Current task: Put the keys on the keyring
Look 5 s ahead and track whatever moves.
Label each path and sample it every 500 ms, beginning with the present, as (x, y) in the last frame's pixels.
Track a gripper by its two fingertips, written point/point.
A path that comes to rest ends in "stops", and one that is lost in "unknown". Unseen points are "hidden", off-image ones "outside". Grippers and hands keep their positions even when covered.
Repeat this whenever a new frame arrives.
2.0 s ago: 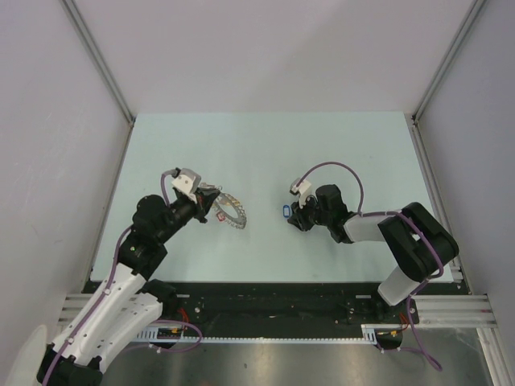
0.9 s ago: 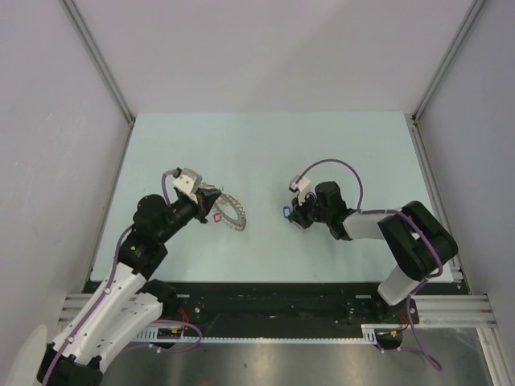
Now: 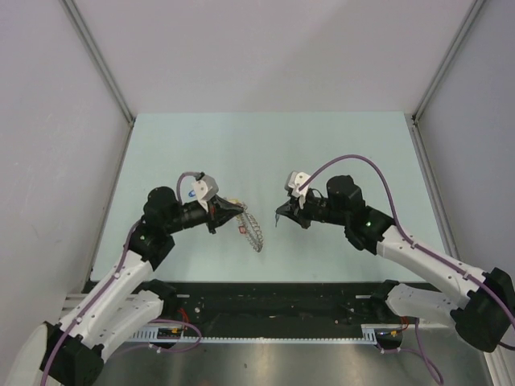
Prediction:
metal disc with keyrings: (252, 230) (250, 237) (253, 236) (254, 241) stops
key with solid blue tag: (277, 217) (268, 225) (264, 225) (263, 225) (261, 226) stops
robot's left gripper: (242, 208)/(242, 208) (246, 219)/(246, 219) (249, 220)/(249, 220) (250, 221)/(250, 221) stops
robot's right gripper: (277, 210)/(277, 210) (268, 219)/(268, 219) (264, 220)/(264, 220) (262, 219)/(262, 219) (261, 220)/(261, 220) (259, 221)/(259, 221) stops

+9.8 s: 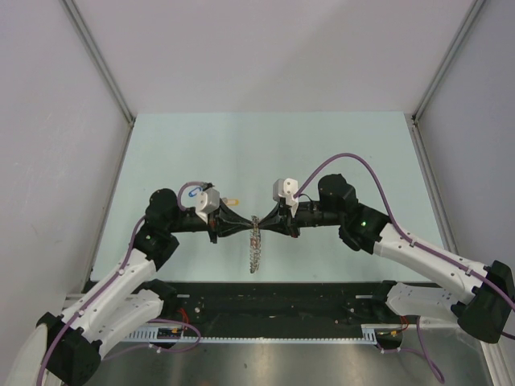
robot's left gripper: (254, 225)/(254, 225) (254, 223)/(254, 223) (254, 222)/(254, 222) (254, 222)/(254, 222) (254, 222)/(254, 222) (254, 222)/(254, 222) (254, 223)/(254, 223) (255, 222)/(255, 222) (254, 218)/(254, 218) (252, 216)/(252, 216) (251, 213)/(251, 213)
robot's right gripper: (257, 226)/(258, 225) (257, 227)/(258, 220) (262, 223)/(263, 216) (261, 222)/(261, 220) (260, 222)/(260, 222) (260, 222)/(260, 222) (260, 222)/(260, 222) (260, 223)/(260, 223) (260, 221)/(260, 221) (259, 221)/(259, 221) (255, 221)/(255, 220)

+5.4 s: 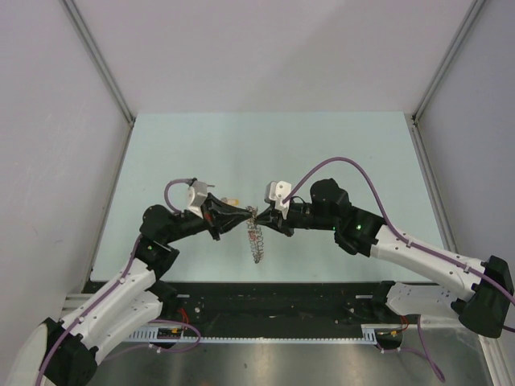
metal disc with keyrings: (255, 235) (257, 241) (254, 244) (257, 247) (258, 253) (260, 256) (259, 246) (256, 240) (256, 243) (259, 241) (260, 247)
key with solid blue tag: (257, 225) (263, 226) (268, 228) (271, 232) (269, 236) (268, 238) (264, 232) (264, 229) (264, 228) (262, 227) (269, 233)
robot's left gripper: (251, 212)/(251, 212) (249, 210)/(251, 215) (252, 208)/(255, 222) (255, 223)/(256, 232) (259, 231)/(259, 237) (260, 234)/(260, 234) (257, 222)/(257, 222) (257, 220)/(257, 220) (257, 219)/(257, 219) (255, 214)/(255, 214) (253, 213)/(257, 224)
robot's right gripper: (254, 221)/(255, 220) (259, 221)/(259, 221) (264, 224)/(264, 224) (264, 230)/(264, 230) (263, 234)/(263, 234) (263, 232)/(263, 232) (265, 227)/(265, 227) (264, 225)/(264, 224) (263, 224)/(263, 224) (262, 223)/(262, 223) (265, 226)/(265, 226)

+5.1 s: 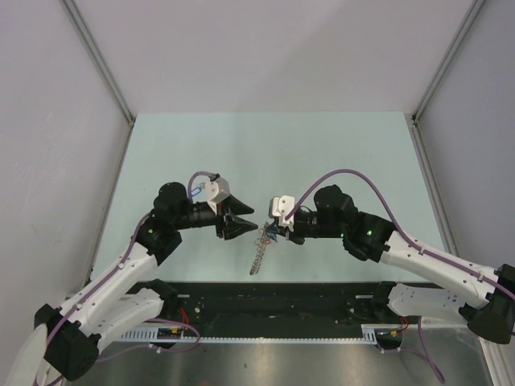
metal disc with keyrings: (261, 249) (258, 251) (257, 255) (259, 260) (263, 252) (267, 248) (267, 249) (266, 247) (271, 226) (286, 185) (302, 161)
key with solid blue tag: (271, 236) (273, 240) (274, 243) (274, 244) (271, 238) (267, 233) (266, 231) (269, 231) (280, 214) (297, 176) (302, 159)
robot's left gripper: (254, 211)/(257, 225) (257, 222)/(258, 236) (264, 233)/(263, 242) (264, 241)/(264, 241) (263, 233)/(263, 233) (261, 225)/(261, 225) (260, 220)/(260, 220) (237, 190)/(252, 213) (206, 182)/(232, 198) (183, 185)/(213, 192) (166, 184)/(196, 185)
robot's right gripper: (266, 229)/(266, 229) (268, 235)/(268, 235) (266, 238)/(266, 238) (267, 239)/(267, 239) (270, 232)/(270, 232) (270, 230)/(270, 230) (266, 228)/(266, 228) (269, 227)/(269, 227) (277, 217)/(277, 217) (298, 165)/(298, 165) (312, 137)/(312, 137)

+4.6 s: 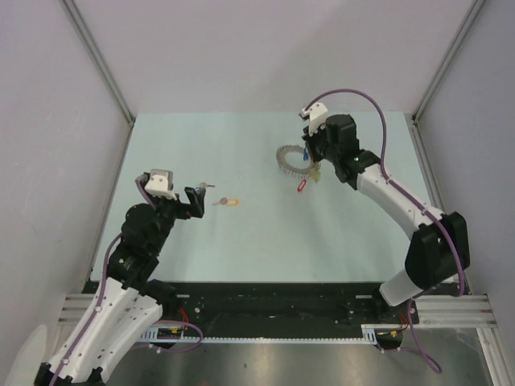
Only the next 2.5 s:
metal disc with keyrings: (295, 161) (305, 161) (302, 173) stops
key with solid blue tag: (306, 154) (300, 161) (302, 194) (303, 202) stops
robot's left gripper: (173, 184)/(203, 188) (164, 183)/(194, 185) (152, 185)/(183, 186) (142, 195)/(173, 192) (136, 199)/(166, 196) (136, 200)/(166, 196)
robot's right gripper: (307, 144)/(307, 144) (307, 156)/(307, 156) (294, 184)/(308, 179) (326, 167)/(355, 162) (373, 182)/(408, 181) (378, 189)/(413, 189)

